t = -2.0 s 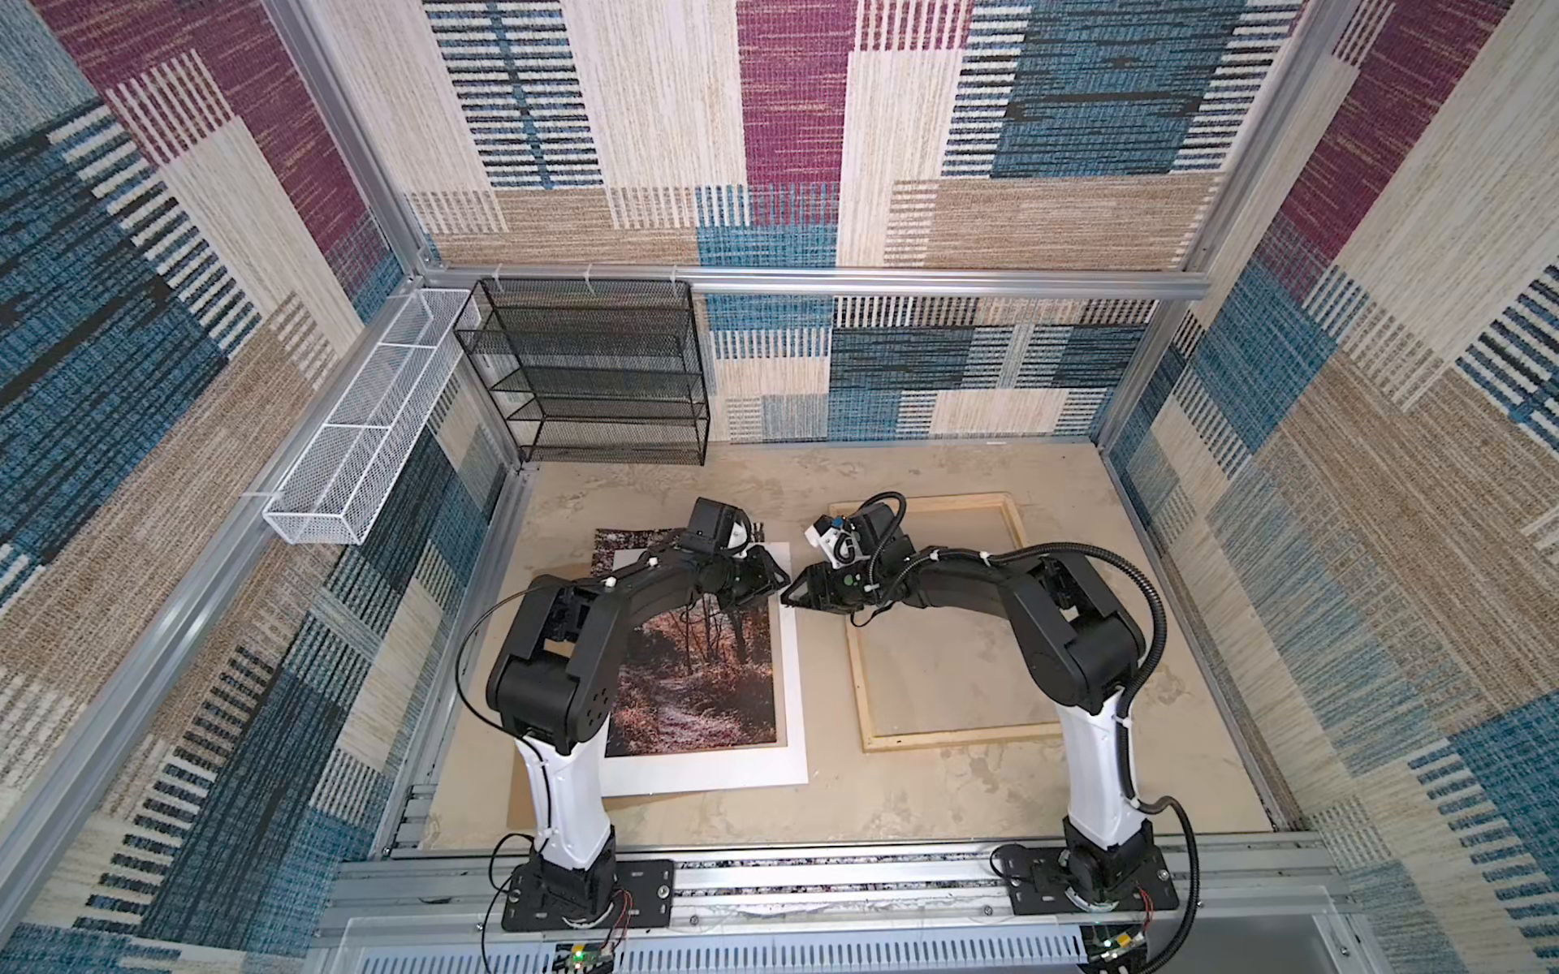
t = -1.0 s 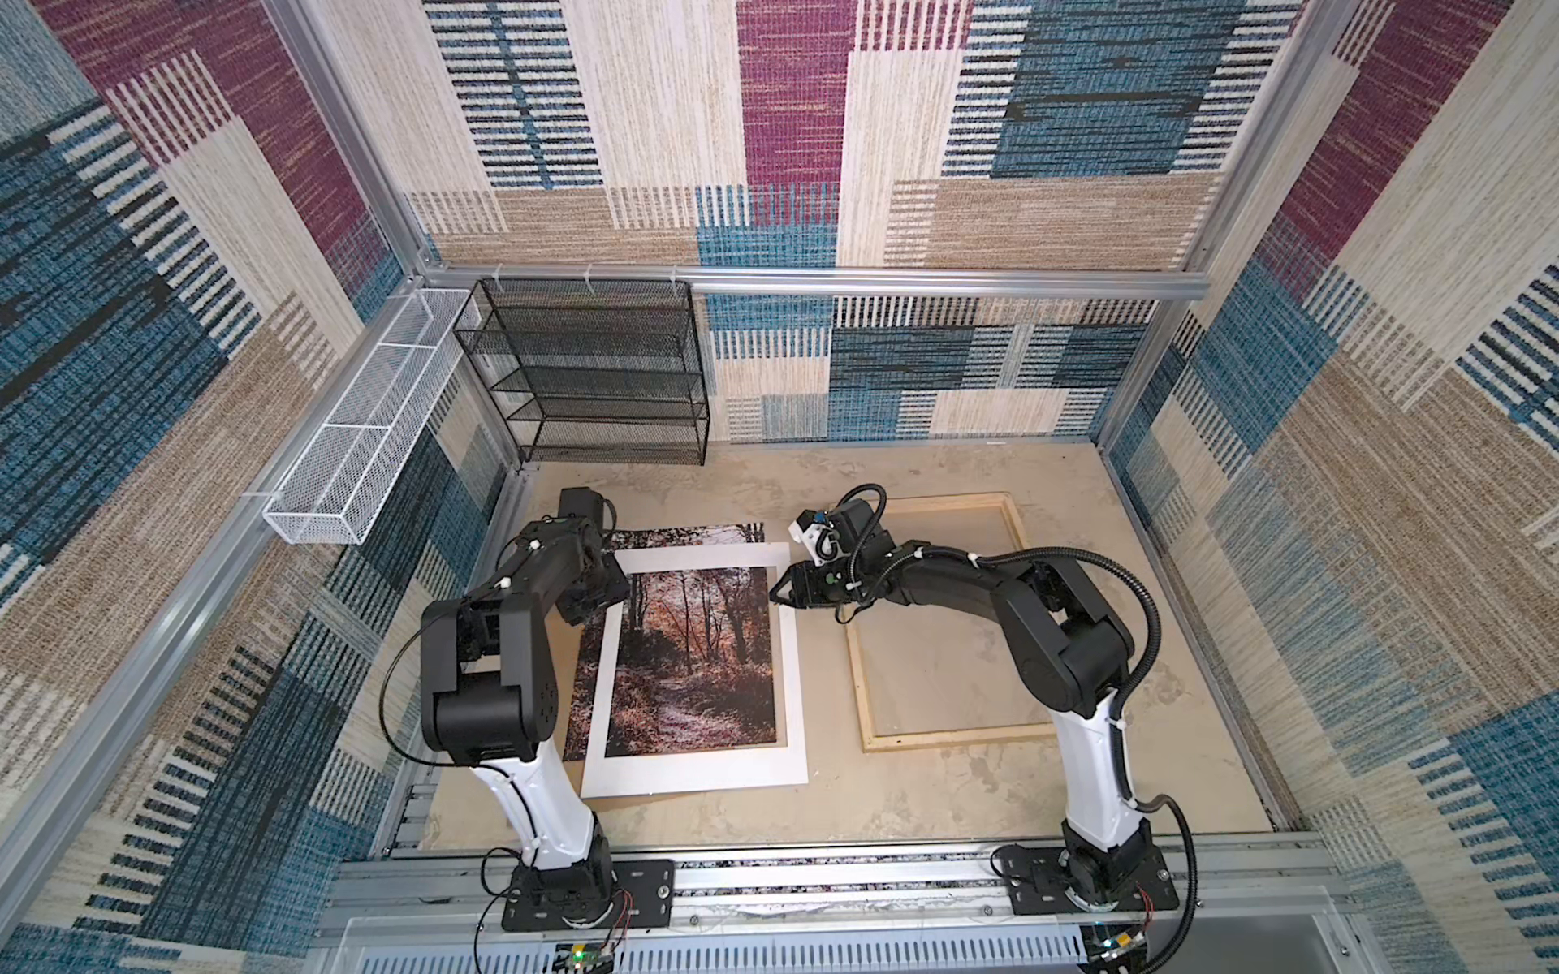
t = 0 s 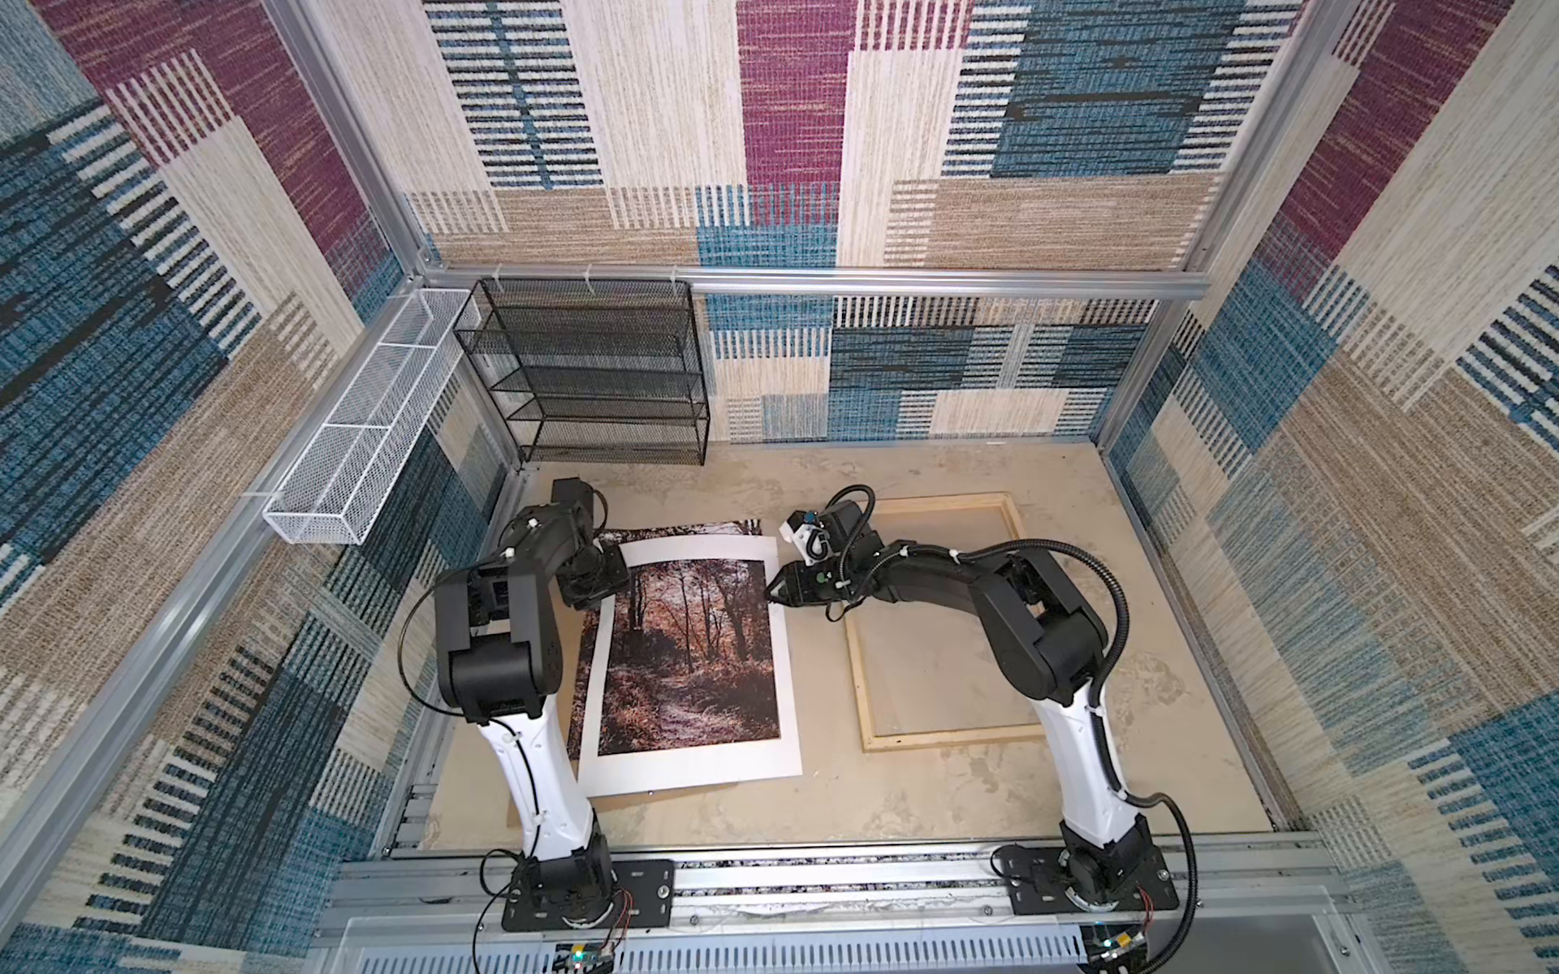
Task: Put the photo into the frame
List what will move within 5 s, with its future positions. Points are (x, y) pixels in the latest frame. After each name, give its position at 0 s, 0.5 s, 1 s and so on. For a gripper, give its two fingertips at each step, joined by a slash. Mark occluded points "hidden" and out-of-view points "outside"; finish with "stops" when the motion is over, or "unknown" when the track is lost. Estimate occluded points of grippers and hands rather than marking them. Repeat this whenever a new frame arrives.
white mat border: (692, 660) (694, 650) (694, 646) (695, 641) (698, 636) (705, 632) (706, 626) (704, 621) (701, 620) stops
robot's left gripper: (602, 603)/(627, 592) (619, 589)/(641, 578) (620, 578)/(635, 570) (627, 562)/(641, 555) (645, 555)/(662, 547) (645, 549)/(666, 539) (645, 536)/(665, 528) (646, 524)/(667, 518) (654, 517)/(675, 514) (665, 514)/(684, 512) (651, 519)/(674, 515)

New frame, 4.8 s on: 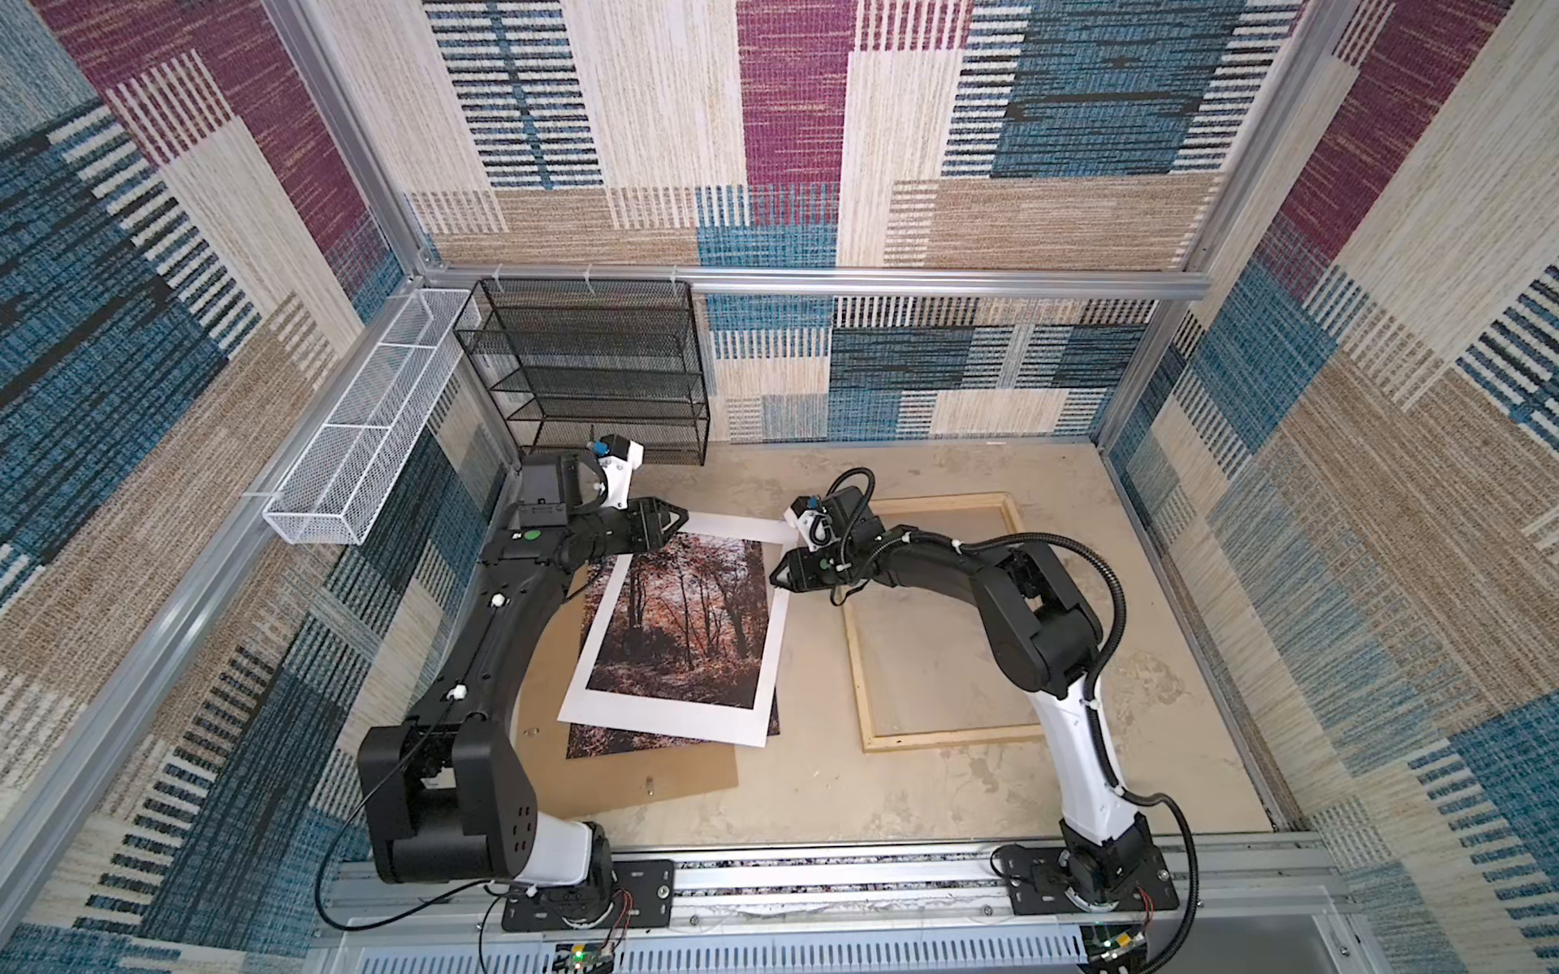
white mat border: (692, 623) (689, 611) (708, 591) (720, 580) (723, 581) (719, 576) (724, 560) (724, 572) stops
robot's left gripper: (669, 517)/(686, 515) (607, 548)/(637, 538) (604, 601)/(632, 585) (616, 640)/(643, 621) (618, 662)/(645, 643) (614, 667)/(641, 650) (639, 647)/(663, 631) (657, 632)/(681, 616) (645, 649)/(671, 631) (629, 684)/(659, 664) (638, 656)/(665, 639)
robot's right gripper: (772, 579)/(789, 577) (768, 560)/(785, 558) (777, 527)/(795, 524) (791, 535)/(812, 531) (795, 601)/(814, 596) (788, 604)/(806, 599) (794, 597)/(812, 589) (795, 599)/(813, 591) (797, 601)/(815, 593) (800, 605)/(817, 595) (807, 609)/(821, 598)

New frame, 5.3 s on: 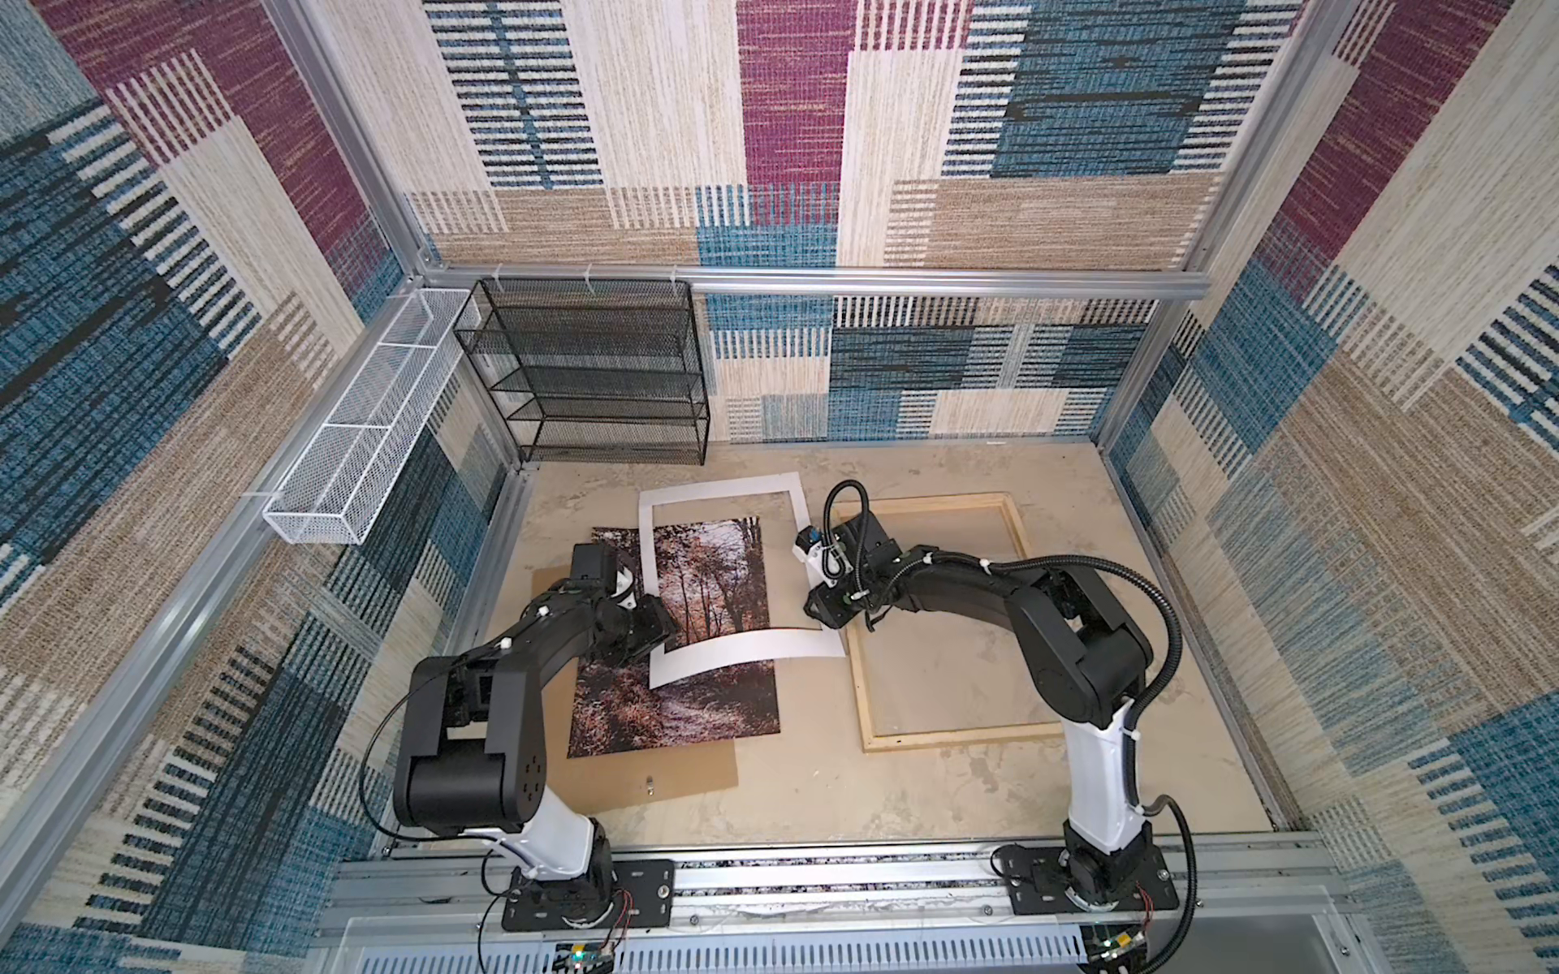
white mat border: (733, 570) (729, 576) (722, 580) (714, 584) (709, 587) (711, 587) (720, 583) (716, 586) (693, 601) (669, 617) (655, 626)
robot's left gripper: (653, 645)/(679, 629) (651, 643)/(678, 627) (659, 644)/(687, 631) (669, 654)/(694, 644) (675, 650)/(694, 641) (723, 654)/(745, 647) (760, 652)/(779, 646) (747, 663)/(767, 658) (711, 680)/(733, 674) (689, 684)/(720, 677) (713, 693)/(739, 687)
robot's right gripper: (808, 611)/(822, 600) (805, 611)/(820, 600) (786, 637)/(799, 624) (790, 638)/(813, 630) (793, 671)/(817, 675) (790, 668)/(814, 674) (796, 667)/(821, 676) (793, 648)/(819, 655) (779, 676)/(804, 678) (775, 613)/(800, 615) (781, 626)/(804, 627)

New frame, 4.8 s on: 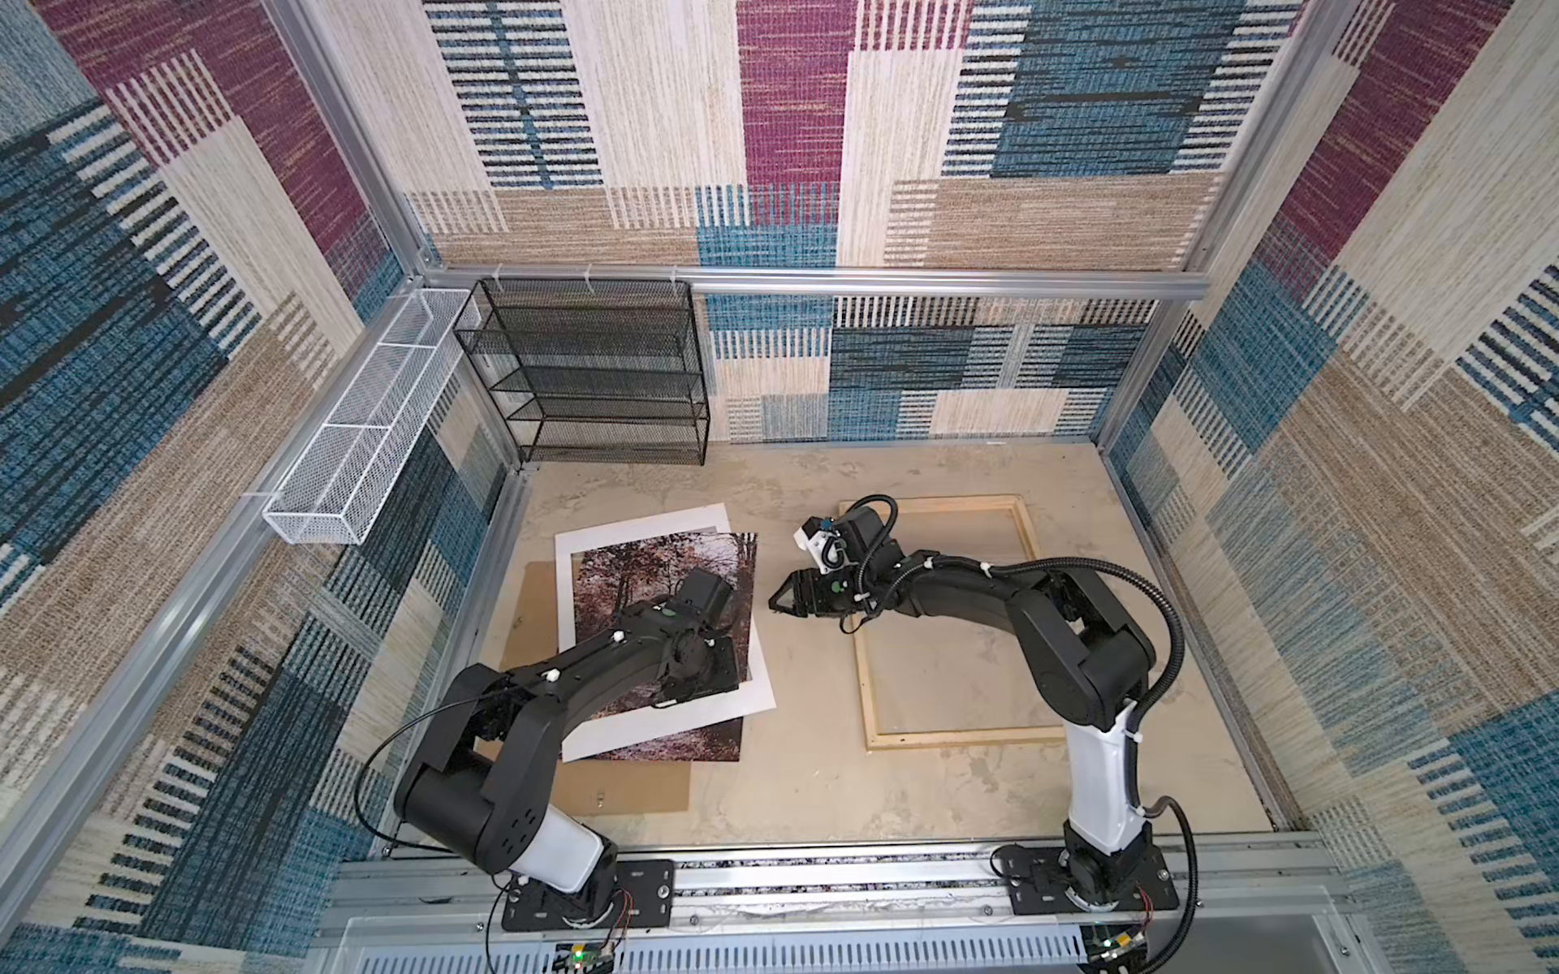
white mat border: (655, 626) (655, 626) (655, 626) (656, 623) (657, 620) (655, 618) (653, 616) (682, 597) (730, 572) (780, 567) (859, 584)
robot's left gripper: (706, 688)/(732, 681) (713, 692)/(742, 685) (699, 690)/(729, 684) (678, 696)/(707, 690) (681, 696)/(708, 691) (686, 689)/(712, 684) (691, 686)/(716, 681) (688, 681)/(716, 675) (657, 660)/(689, 653) (663, 645)/(695, 636) (717, 630)/(746, 624)
robot's right gripper: (771, 602)/(795, 603) (782, 676)/(806, 680) (765, 691)/(791, 704) (748, 683)/(774, 701) (747, 683)/(769, 700) (750, 686)/(765, 697) (764, 666)/(768, 668) (784, 656)/(785, 657) (807, 626)/(808, 627) (873, 630)/(873, 630) (956, 643)/(957, 643)

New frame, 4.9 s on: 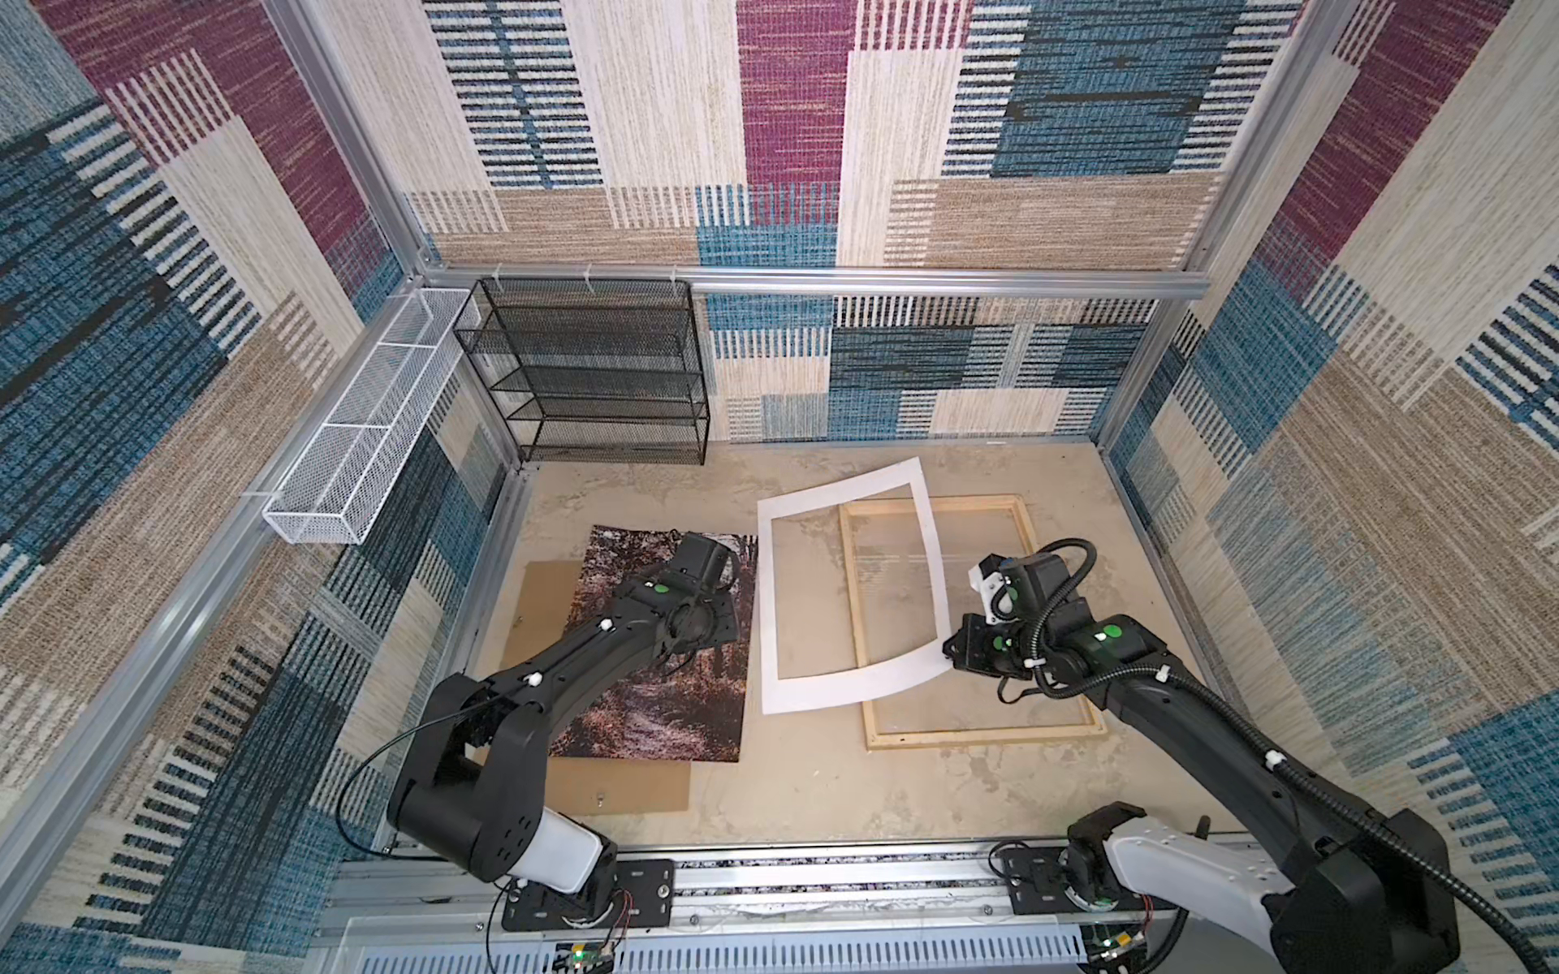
white mat border: (850, 587) (896, 572) (900, 576) (906, 582) (911, 590) (915, 598) (920, 601) (933, 614) (945, 616) (956, 616) (962, 616)
robot's left gripper: (702, 631)/(732, 624) (760, 626)/(788, 621) (797, 623)/(825, 620) (815, 618)/(842, 614) (820, 624)/(840, 621) (833, 624)/(834, 624) (841, 633)/(842, 633) (849, 639)/(850, 639) (866, 639)/(866, 639) (878, 640)/(879, 639) (869, 643)/(888, 640)
robot's right gripper: (945, 648)/(945, 648) (991, 634)/(992, 634) (997, 639)/(998, 639) (1000, 642)/(1001, 642) (999, 646)/(1004, 647) (992, 645)/(1018, 647) (997, 634)/(1043, 640) (1022, 599)/(1085, 613) (1006, 579)/(1065, 591) (1003, 569)/(1059, 583) (1010, 566)/(1063, 583)

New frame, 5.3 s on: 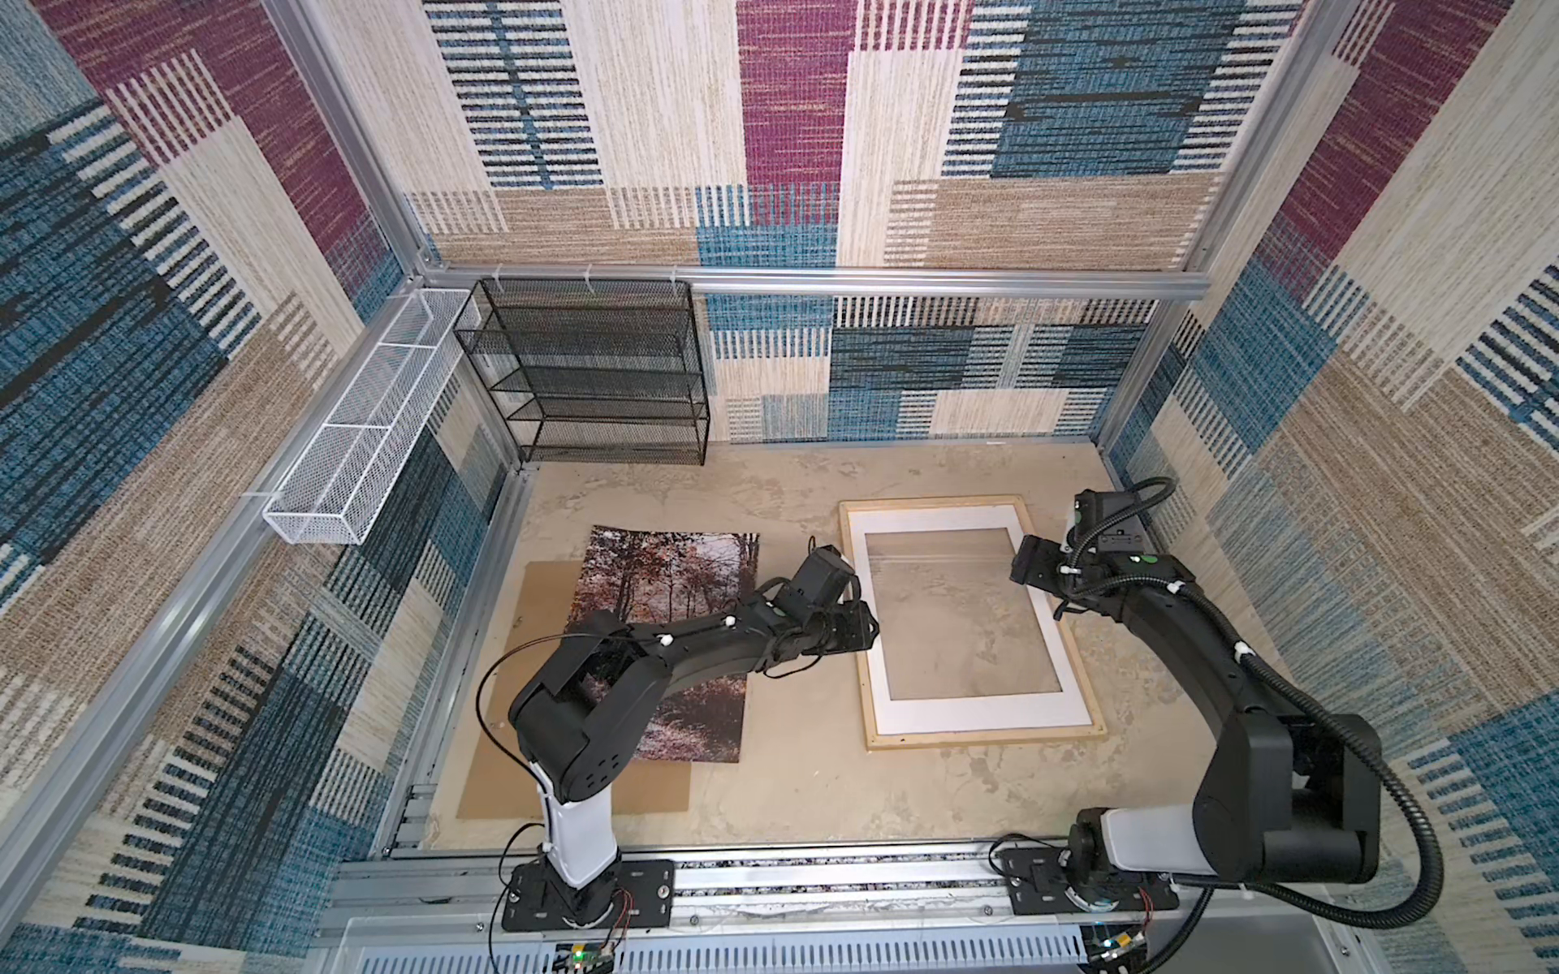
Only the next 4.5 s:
white mat border: (962, 616) (962, 616) (938, 614) (914, 614) (896, 614) stops
wooden picture frame: (957, 618) (957, 618) (938, 616) (914, 615) (896, 614) stops
robot's left gripper: (854, 632)/(878, 629) (846, 636)/(863, 635) (828, 625)/(840, 623) (791, 621)/(805, 618) (733, 615)/(757, 609) (656, 652)/(677, 643) (661, 662)/(681, 652) (664, 657)/(684, 648) (668, 654)/(686, 645) (670, 643)/(693, 633)
robot's right gripper: (1017, 562)/(1069, 581) (1033, 579)/(1073, 600) (1021, 584)/(1052, 601) (977, 574)/(1001, 586) (918, 547)/(949, 555) (751, 574)/(783, 575) (725, 598)/(758, 603) (716, 603)/(745, 609) (724, 606)/(733, 608) (734, 589)/(734, 589)

